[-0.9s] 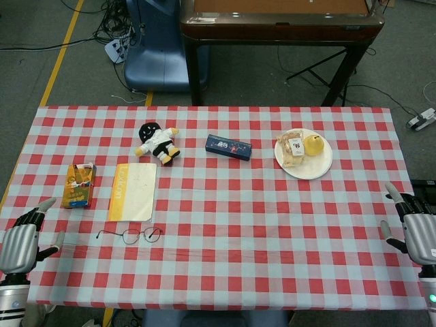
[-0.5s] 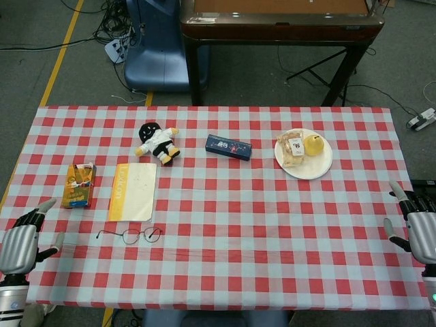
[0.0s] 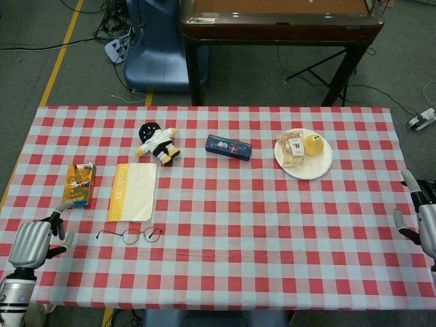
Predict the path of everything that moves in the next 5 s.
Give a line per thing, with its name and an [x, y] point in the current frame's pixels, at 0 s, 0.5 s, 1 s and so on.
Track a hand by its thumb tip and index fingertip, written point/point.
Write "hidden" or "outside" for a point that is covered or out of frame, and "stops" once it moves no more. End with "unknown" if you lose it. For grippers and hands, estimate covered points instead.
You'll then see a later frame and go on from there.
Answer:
thin-framed eyeglasses: [137, 235] [137, 235] [137, 235] [137, 235] [138, 234] [141, 234] [144, 233] [144, 232] [144, 232] [144, 232] [148, 236]
left robot hand: [72, 232]/[73, 201] [83, 243]/[88, 221] [89, 256]/[95, 221] [92, 262]/[99, 232] [113, 257]/[120, 225] [142, 255]/[150, 222] [154, 259]/[162, 227] [140, 255]/[148, 221] [137, 261]/[144, 227] [140, 262]/[147, 228] [144, 268]/[155, 236]
right robot hand: [396, 209]/[403, 170] [392, 211]/[399, 171] [392, 213]/[399, 173] [394, 215]/[400, 176] [401, 218]/[410, 178] [406, 220]/[416, 181] [408, 221]/[417, 181] [404, 219]/[414, 180] [405, 220]/[414, 181] [407, 220]/[416, 180] [408, 218]/[417, 179]

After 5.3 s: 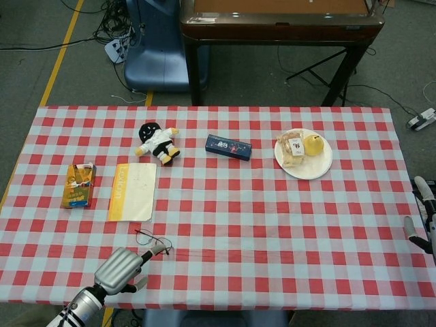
left robot hand: [146, 277]/[165, 247] [146, 264]/[163, 236] [153, 270]/[176, 249] [158, 275]/[182, 256] [156, 265]/[176, 244] [152, 259]/[170, 238] [148, 256]/[165, 235] [140, 255]/[157, 234] [138, 255]/[153, 235] [137, 255]/[152, 235] [122, 243]/[135, 219]

